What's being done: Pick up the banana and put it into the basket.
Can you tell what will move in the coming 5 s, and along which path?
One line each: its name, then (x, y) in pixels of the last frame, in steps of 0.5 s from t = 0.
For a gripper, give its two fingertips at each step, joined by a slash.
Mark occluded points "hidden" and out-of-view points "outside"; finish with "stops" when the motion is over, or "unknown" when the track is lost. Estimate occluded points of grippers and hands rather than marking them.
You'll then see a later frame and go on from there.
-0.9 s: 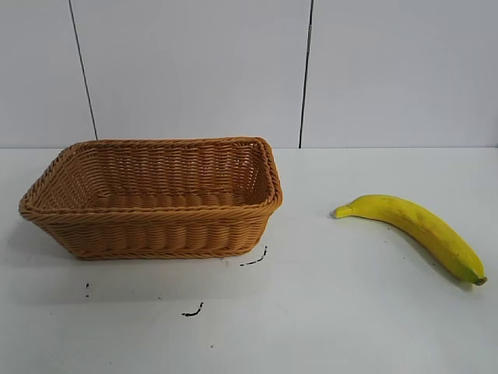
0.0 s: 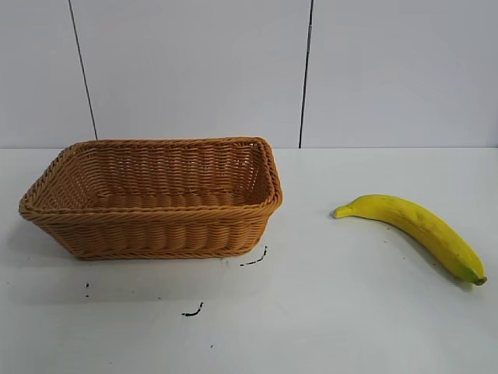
yellow banana: (420, 230) (420, 230) (420, 230) (420, 230) (420, 230) (420, 230) (422, 229) (418, 207) (387, 118) (279, 87) (174, 118)
black robot gripper: outside outside (455, 157)/(496, 145) (418, 207)/(472, 191) (398, 231)/(451, 213) (390, 236)/(443, 218) (402, 230)/(433, 217) (399, 208)/(428, 195) (367, 121)/(398, 107) (266, 91)/(292, 77) (159, 124)/(181, 114)

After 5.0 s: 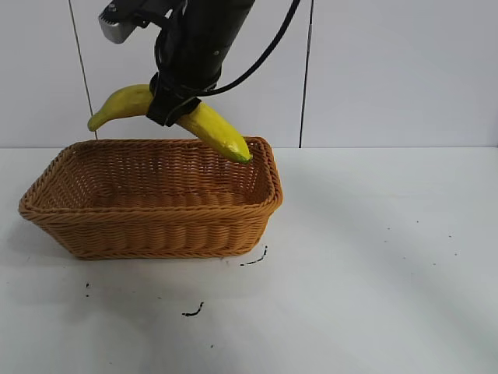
yellow banana: (174, 118) (165, 140) (163, 194) (153, 203) stops
black robot gripper: (159, 124)/(181, 114) (151, 148)/(172, 137) (142, 164)/(166, 154) (139, 125)/(201, 107) (281, 105)/(344, 97) (361, 94)/(426, 94) (401, 103)/(478, 106) outside outside outside outside

